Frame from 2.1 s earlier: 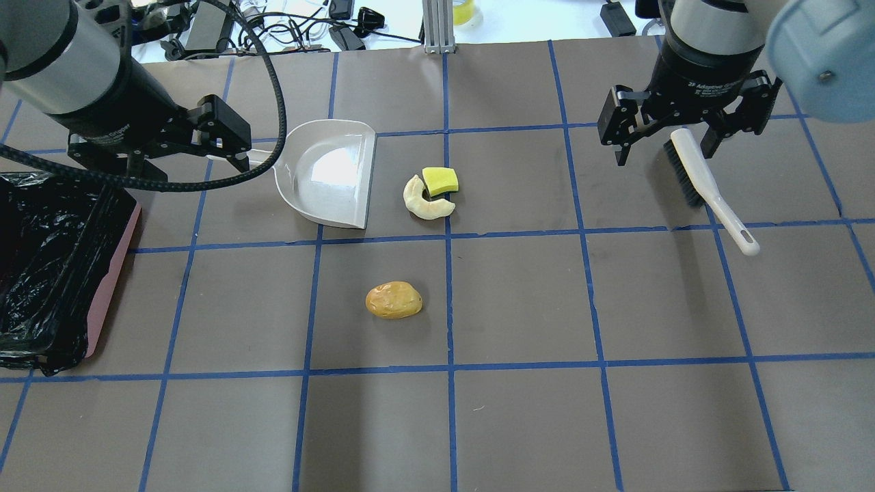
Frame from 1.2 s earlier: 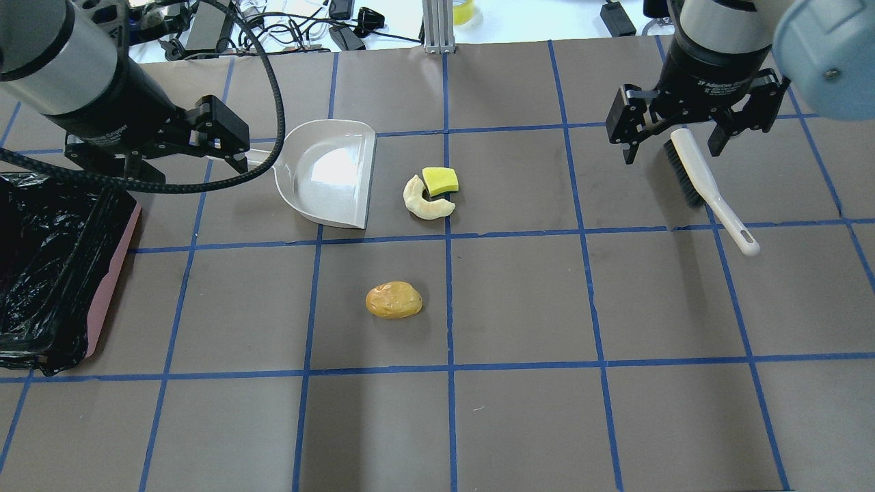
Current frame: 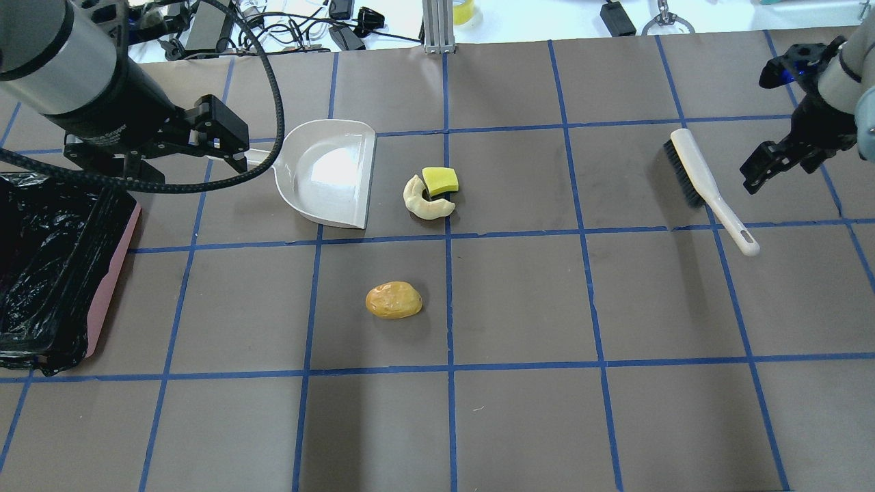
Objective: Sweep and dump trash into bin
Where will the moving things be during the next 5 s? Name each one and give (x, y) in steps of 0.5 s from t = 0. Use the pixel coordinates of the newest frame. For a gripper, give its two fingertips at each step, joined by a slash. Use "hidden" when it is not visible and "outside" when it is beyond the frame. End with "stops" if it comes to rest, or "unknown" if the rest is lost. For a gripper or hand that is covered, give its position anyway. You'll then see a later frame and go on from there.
white brush with black bristles: (706, 186) (706, 186) (706, 186) (706, 186) (705, 184) (705, 181) (694, 173) (669, 165) (637, 166) (592, 167) (557, 174)
robot's left gripper: (169, 185)/(243, 168) (168, 185)/(243, 168) (169, 185)/(243, 167) (168, 186)/(242, 168) (165, 186)/(240, 169) (165, 187)/(240, 170) (163, 187)/(237, 173) (144, 157)/(198, 177) (198, 131)/(209, 175) (226, 142)/(221, 183) (233, 147)/(228, 186)
robot's right gripper: (749, 188)/(802, 170) (720, 229)/(767, 212) (712, 237)/(754, 222) (714, 236)/(750, 224) (717, 233)/(748, 223) (724, 233)/(737, 229) (723, 216)/(737, 214) (669, 208)/(684, 206) (641, 208)/(656, 207) (596, 210)/(611, 209) (557, 218)/(572, 217)

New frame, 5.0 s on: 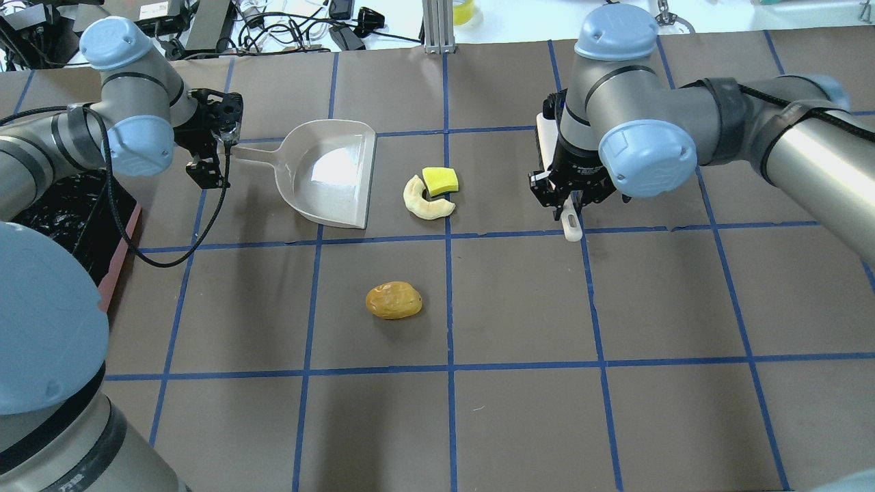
white brush with black bristles: (558, 174) (519, 180) (487, 190) (478, 198) (471, 206) (464, 213) (457, 215) (450, 215) (442, 216) (420, 203) (392, 187)
robot's left gripper: (233, 147)/(228, 187) (242, 145)/(240, 184) (247, 150)/(246, 181) (248, 161)/(247, 172) (248, 166)/(248, 170) (249, 160)/(247, 177) (248, 153)/(246, 181) (247, 158)/(246, 173) stops
robot's right gripper: (558, 218)/(573, 217) (513, 222)/(528, 223) (481, 234)/(495, 235) (472, 245)/(486, 246) (463, 254)/(478, 256) (457, 260)/(472, 261) (448, 264)/(462, 266) (446, 265)/(460, 267) (441, 262)/(455, 265) (408, 249)/(422, 252) (362, 229)/(375, 234)

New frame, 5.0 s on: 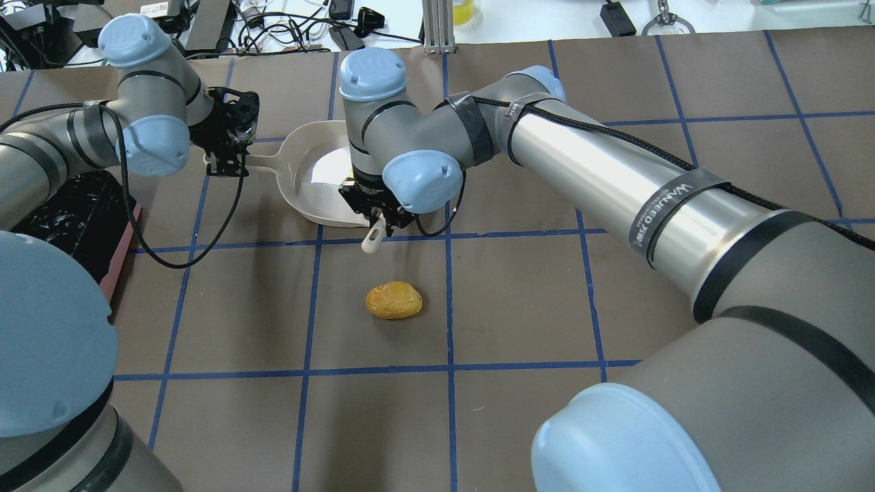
white dustpan: (316, 171) (316, 172) (315, 172) (306, 182) (293, 215) (286, 252) (288, 268) (290, 284) (292, 297) stops
white brush with black bristles: (394, 187) (312, 186) (328, 186) (388, 181) (434, 195) (446, 238) (434, 272) (422, 306) (402, 331) (360, 327) (332, 321)
yellow sponge piece: hidden hidden hidden hidden (305, 192) (299, 227) (300, 241) (302, 256) (304, 267) hidden hidden
pale curved peel piece: hidden hidden hidden (306, 192) (293, 224) (285, 260) (288, 275) (291, 289) (293, 301) (294, 301) hidden
orange-brown potato: (394, 301) (394, 301) (394, 301) (394, 301) (394, 301) (394, 301) hidden hidden hidden hidden (331, 256)
robot's left gripper: (249, 161)/(247, 176) (248, 162)/(247, 177) (248, 162)/(246, 177) (238, 163)/(235, 178) (221, 194)/(217, 210) (210, 239)/(204, 256) (213, 272)/(207, 289) (217, 276)/(211, 294) (220, 273)/(216, 291) stops
robot's right gripper: (364, 229)/(377, 234) (282, 222)/(295, 229) (297, 228)/(311, 233) (364, 226)/(378, 229) (423, 236)/(439, 235) (449, 295)/(466, 294) (425, 354)/(441, 354) (418, 385)/(435, 385) (391, 381)/(407, 383) (338, 376)/(353, 380) (296, 370)/(312, 375)

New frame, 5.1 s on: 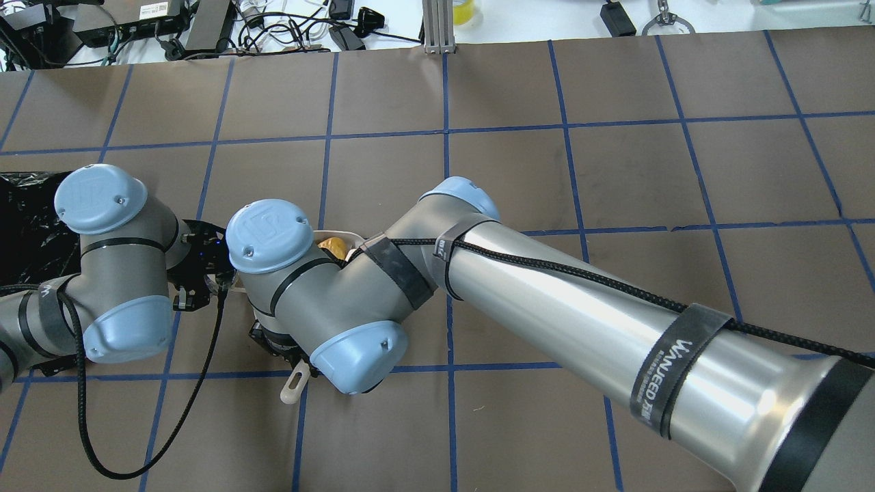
white dustpan: (295, 297) (295, 297) (295, 297) (295, 297) (295, 297) (295, 297) (295, 295) (295, 292) (295, 282) (277, 247) (218, 209)
white brush with black bristles: (325, 320) (348, 321) (359, 320) (353, 315) (341, 311) (320, 317) (302, 332) (315, 332) (352, 316) (417, 257) (515, 184)
yellow sponge piece: hidden hidden hidden hidden hidden hidden (297, 260) (298, 258) (295, 252) (269, 228) (212, 195)
pale curved peel piece: hidden hidden hidden hidden hidden hidden hidden hidden hidden (278, 261) (222, 230)
orange-brown potato: (331, 256) (353, 258) (360, 259) hidden hidden (333, 252) (325, 254) (324, 252) (325, 247) hidden (237, 175)
robot's left gripper: (223, 276)/(220, 294) (223, 274)/(219, 292) (222, 274)/(219, 292) (223, 275)/(219, 292) (224, 275)/(220, 293) (224, 275)/(220, 293) (224, 274)/(220, 292) (222, 272)/(218, 290) (223, 267)/(220, 285) (206, 240)/(205, 259) (139, 223)/(139, 242)
robot's right gripper: (299, 369)/(314, 374) (331, 370)/(346, 374) (349, 370)/(364, 373) (353, 362)/(368, 365) (327, 356)/(342, 359) (291, 370)/(308, 373) (280, 383)/(297, 387) (302, 396)/(318, 399) (337, 371)/(353, 374) (402, 310)/(417, 312) (512, 230)/(529, 230)

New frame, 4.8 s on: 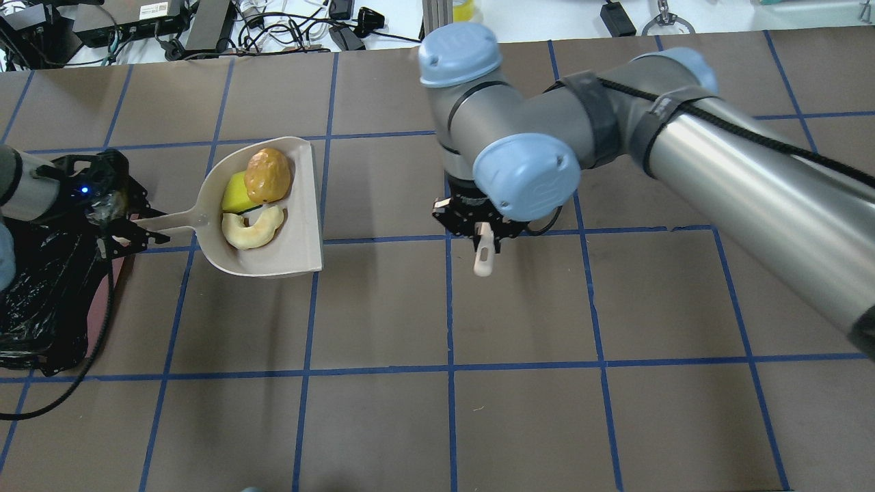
white dustpan: (250, 209) (143, 210) (6, 240) (0, 252) hidden hidden (2, 169) (12, 124) (112, 91) (219, 111) (268, 144)
white brush with black bristles: (483, 198) (591, 151) (704, 146) (698, 162) (698, 166) (698, 169) stops
yellow sponge piece: (241, 193) (144, 199) (0, 236) hidden hidden hidden (49, 250) stops
pale curved peel piece: (252, 230) (155, 232) (7, 261) hidden hidden hidden (51, 276) (59, 275) stops
orange-brown potato: (268, 175) (166, 174) (22, 201) hidden hidden (20, 218) (78, 253) stops
robot's left gripper: (168, 223)/(169, 242) (48, 236)/(47, 256) outside outside outside outside outside outside (6, 50)/(3, 72) (138, 102)/(139, 120) (200, 139)/(199, 155)
robot's right gripper: (473, 254)/(489, 255) (615, 189)/(632, 188) (706, 190)/(721, 189) (704, 206)/(719, 204) (705, 209)/(720, 208) (704, 212)/(719, 210) (700, 210)/(726, 208) (708, 197)/(762, 191) (717, 159)/(784, 159) (689, 127)/(761, 124) (659, 124)/(732, 118)

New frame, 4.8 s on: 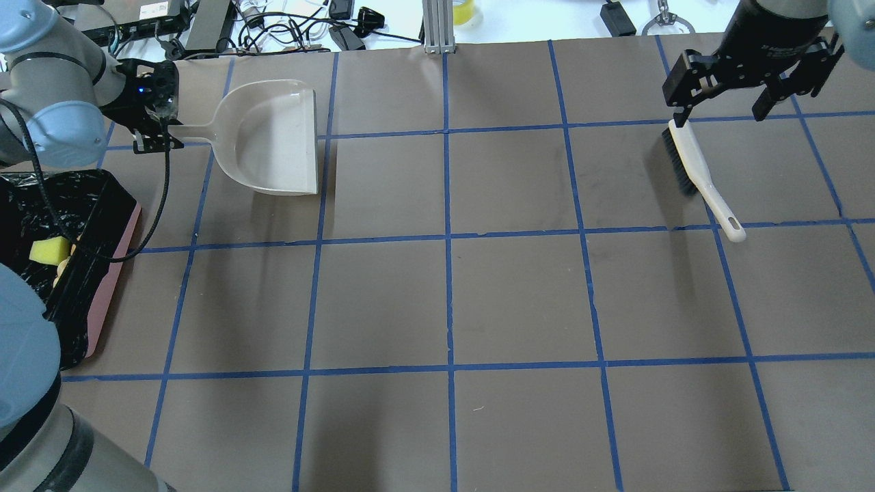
white dustpan: (256, 137) (295, 161) (301, 168) (302, 173) stops
robot's left gripper: (183, 132)/(183, 148) (229, 152)/(227, 167) (236, 166)/(233, 180) (235, 165)/(232, 180) (234, 163)/(231, 177) (238, 154)/(233, 182) (239, 136)/(235, 179) (200, 158)/(218, 197) (156, 169)/(211, 184) (131, 180)/(200, 171) (169, 180)/(239, 170)
robot's right gripper: (679, 123)/(751, 118) (610, 131)/(683, 124) (593, 138)/(665, 129) (590, 144)/(661, 135) (582, 166)/(650, 158) (579, 171)/(647, 164) (575, 167)/(644, 161) (580, 166)/(651, 160) stops

